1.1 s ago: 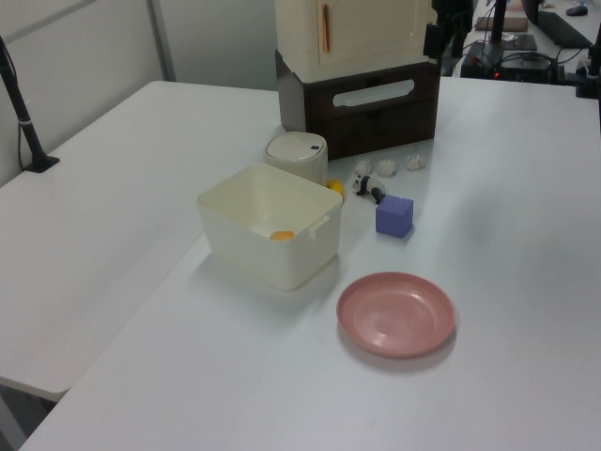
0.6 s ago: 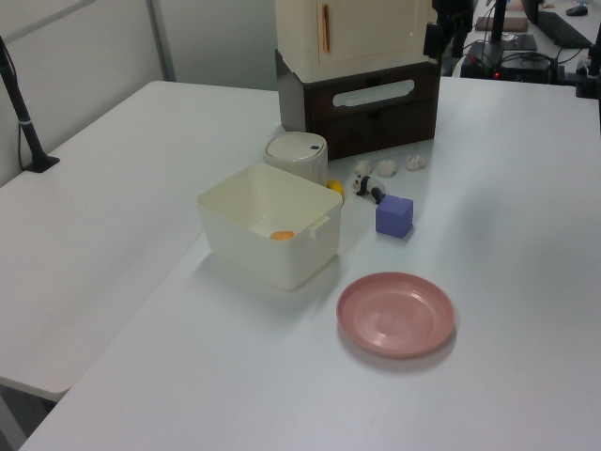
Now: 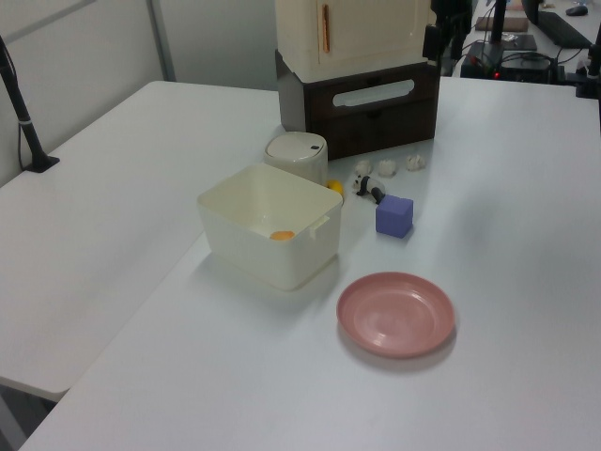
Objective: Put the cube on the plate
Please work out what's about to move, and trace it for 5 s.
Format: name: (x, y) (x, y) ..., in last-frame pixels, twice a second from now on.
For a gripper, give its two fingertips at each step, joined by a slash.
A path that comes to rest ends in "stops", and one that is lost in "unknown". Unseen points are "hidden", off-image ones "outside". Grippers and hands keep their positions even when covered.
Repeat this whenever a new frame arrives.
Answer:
purple cube: (394, 216) (394, 216) (394, 216) (394, 216) (394, 216) (394, 218) (396, 221) (399, 240) (400, 289) (398, 306) (398, 306)
gripper: (455, 58)/(435, 75) (455, 64)/(435, 80) (455, 66)/(435, 83) (448, 83)/(429, 101) (418, 158)/(406, 179) (398, 203)/(386, 225) (405, 208)/(398, 222) (402, 234)/(394, 251) (404, 275)/(385, 302) (412, 206)/(394, 237) (445, 93)/(432, 115)

